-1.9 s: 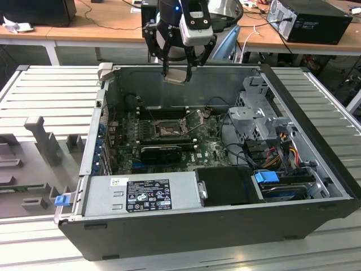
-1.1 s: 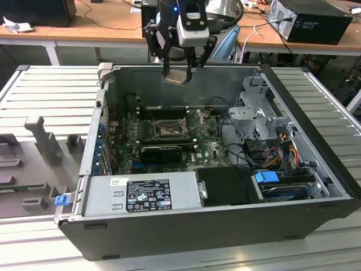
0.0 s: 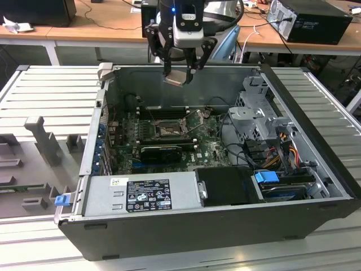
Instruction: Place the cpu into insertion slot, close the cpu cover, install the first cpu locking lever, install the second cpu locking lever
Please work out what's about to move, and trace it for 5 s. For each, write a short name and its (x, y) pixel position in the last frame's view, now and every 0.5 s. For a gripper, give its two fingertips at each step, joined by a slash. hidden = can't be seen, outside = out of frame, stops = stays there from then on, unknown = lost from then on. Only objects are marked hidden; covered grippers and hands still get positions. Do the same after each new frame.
silver CPU chip: (177, 78) (177, 80) (177, 81) (178, 82) (178, 85) (178, 87) (178, 90) (178, 93) (177, 96) (176, 100) (175, 103)
gripper: (188, 83)/(169, 77) (188, 84)/(170, 77) (188, 86)/(172, 78) (188, 88)/(173, 79) (187, 91)/(174, 81) (187, 95)/(176, 84) (185, 99)/(177, 87) (184, 101)/(178, 89) (183, 104)/(178, 92) (181, 108)/(177, 96) (180, 113)/(177, 101)

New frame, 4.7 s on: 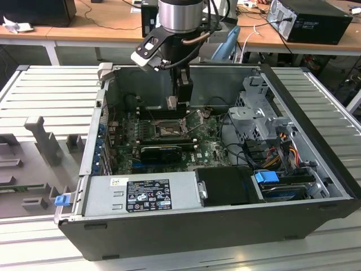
silver CPU chip: (176, 102) (175, 105) (173, 108) (172, 111) (170, 114) (170, 116) (169, 120) (169, 123) (169, 126) stops
gripper: (181, 111)/(178, 99) (179, 114)/(176, 102) (178, 119)/(175, 106) (175, 122)/(172, 110) (174, 123)/(171, 111) (173, 126)/(171, 114) (172, 129)/(170, 117) (171, 132)/(170, 120) (171, 134)/(170, 123) stops

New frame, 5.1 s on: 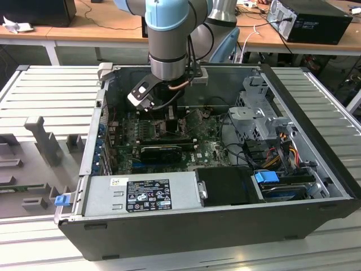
gripper: (171, 136)/(170, 124) (171, 136)/(170, 124) (171, 136)/(170, 125) (171, 137)/(170, 123) (171, 134)/(170, 121) (171, 128)/(171, 126) (171, 126)/(171, 126) (171, 124)/(171, 124) (173, 124)/(173, 124) (180, 124)/(180, 124) (180, 122)/(180, 122)

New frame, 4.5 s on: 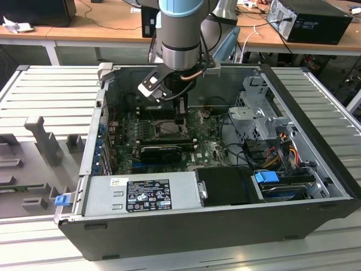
gripper: (180, 124)/(180, 124) (180, 122)/(180, 122) (184, 118)/(184, 118) (187, 115)/(187, 115) (195, 114)/(195, 114) (201, 114)/(201, 114) (207, 115)/(207, 115) (210, 117)/(210, 117) (208, 118)/(208, 118) (205, 118)/(205, 118) (200, 119)/(199, 118)

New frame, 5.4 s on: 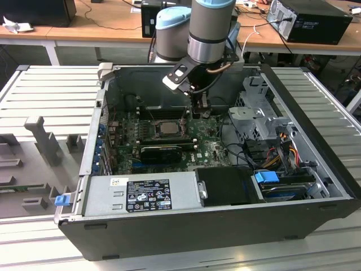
metal CPU socket cover: (185, 119) (181, 119) (176, 122) (171, 127) stops
gripper: (195, 119)/(195, 119) (190, 119)/(190, 119) (184, 120)/(184, 120) (181, 123)/(181, 123) (173, 124)/(173, 124) (171, 124)/(171, 124) (170, 124)/(170, 124) (170, 119)/(170, 119) (171, 113)/(171, 113) (171, 108)/(171, 108) (171, 107)/(171, 107)

